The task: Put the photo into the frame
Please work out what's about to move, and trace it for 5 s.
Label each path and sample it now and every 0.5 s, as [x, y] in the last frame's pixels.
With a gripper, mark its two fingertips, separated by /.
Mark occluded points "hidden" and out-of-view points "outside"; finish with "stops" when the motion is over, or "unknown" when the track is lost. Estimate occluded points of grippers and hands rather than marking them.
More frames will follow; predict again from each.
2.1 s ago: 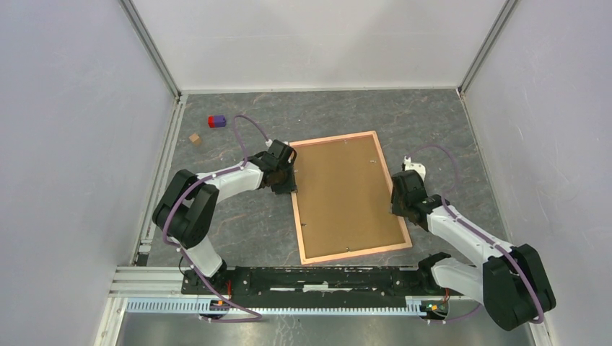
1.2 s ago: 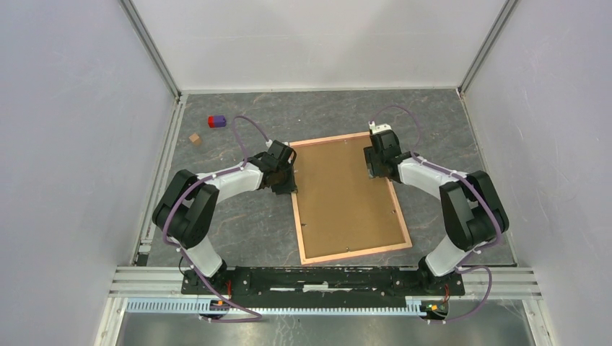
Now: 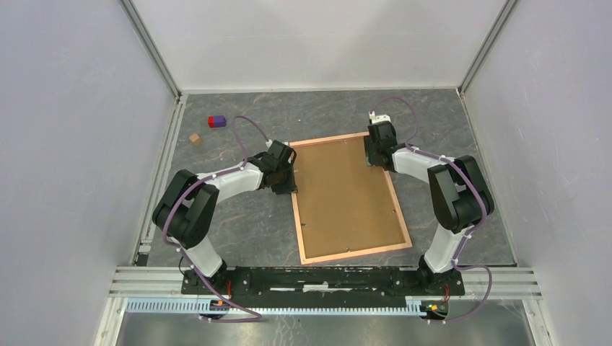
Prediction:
robot's left gripper: [291, 191]/[295, 190] [291, 191]/[295, 190] [291, 191]/[295, 190] [292, 190]/[296, 189] [295, 180]/[299, 180] [287, 171]/[306, 170] [307, 198]/[328, 202] [343, 213]/[359, 223] [353, 226]/[366, 235] [346, 236]/[363, 253] [353, 245]/[362, 275]
robot's right gripper: [375, 159]/[389, 157] [377, 157]/[386, 158] [378, 158]/[386, 158] [377, 178]/[396, 176] [384, 188]/[394, 187] [390, 190]/[391, 190] [392, 193]/[393, 194] [388, 198]/[400, 197] [389, 195]/[389, 195] [391, 200]/[391, 200] [393, 194]/[393, 194]

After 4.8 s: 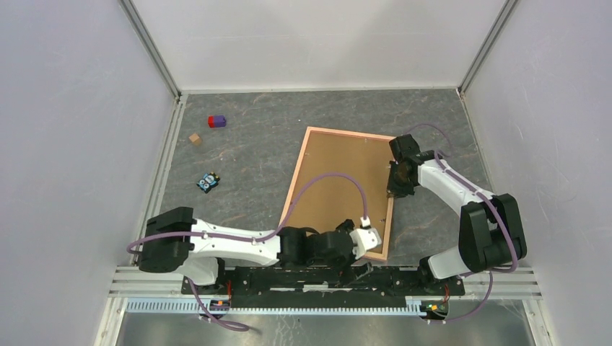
pink picture frame with photo and brown backing: [342, 190] [342, 185] [341, 184] [341, 177] [344, 173] [352, 171] [359, 169] [348, 175] [336, 181] [332, 185] [331, 188]
robot's left gripper: [350, 245]/[363, 273] [362, 235]/[368, 263] [370, 227]/[373, 252] [370, 223]/[372, 231] [364, 212]/[366, 218] [343, 170]/[349, 177] [308, 158]/[312, 160] [273, 172]/[275, 169] [269, 178]/[272, 174] [268, 182]/[271, 176] [250, 203]/[262, 184]
robot's right gripper: [392, 195]/[392, 195] [394, 192]/[394, 192] [392, 194]/[392, 194] [391, 190]/[391, 190] [386, 161]/[408, 169] [417, 119]/[451, 122] [413, 130]/[445, 133] [410, 136]/[443, 138] [408, 141]/[440, 141] stops

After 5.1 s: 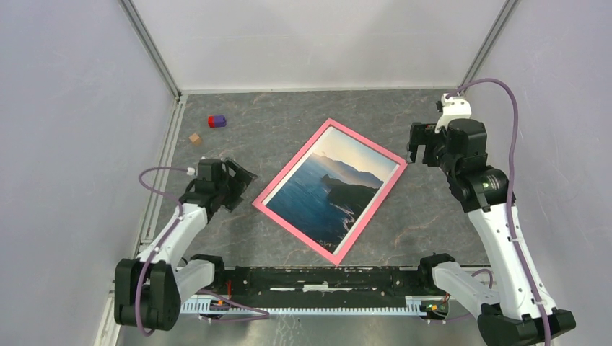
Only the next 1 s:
robot's left gripper: [242, 197]/[255, 177] [240, 128]/[261, 123] [239, 119]/[262, 129]
robot's right gripper: [410, 144]/[443, 143] [417, 146]/[452, 142] [434, 139]/[471, 136]

